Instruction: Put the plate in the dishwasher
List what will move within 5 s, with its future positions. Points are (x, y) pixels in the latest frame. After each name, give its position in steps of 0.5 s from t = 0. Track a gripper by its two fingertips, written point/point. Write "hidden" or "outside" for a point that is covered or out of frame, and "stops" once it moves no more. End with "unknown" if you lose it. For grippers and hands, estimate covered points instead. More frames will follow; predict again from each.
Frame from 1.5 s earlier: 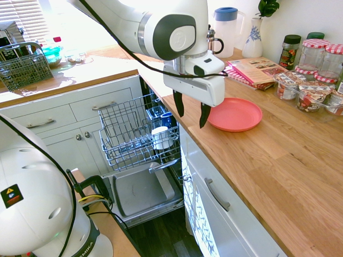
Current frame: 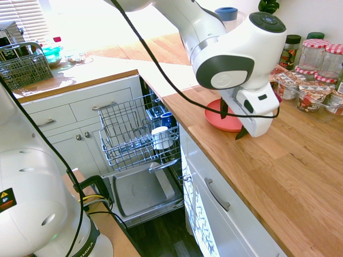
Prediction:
red plate: (232, 115) (231, 114) (230, 113) (227, 112) (209, 86) (159, 71) (137, 102) (129, 116) (126, 122) (125, 124) (123, 126)
robot gripper: (222, 119)/(236, 139) (228, 121)/(237, 136) (233, 124)/(239, 134) (238, 124)/(239, 129) (224, 85)/(226, 89) (169, 60)/(172, 63) (142, 88)/(145, 89) (129, 100)/(132, 100) (119, 110)/(122, 110) (115, 111)/(120, 109) (111, 112)/(117, 108)

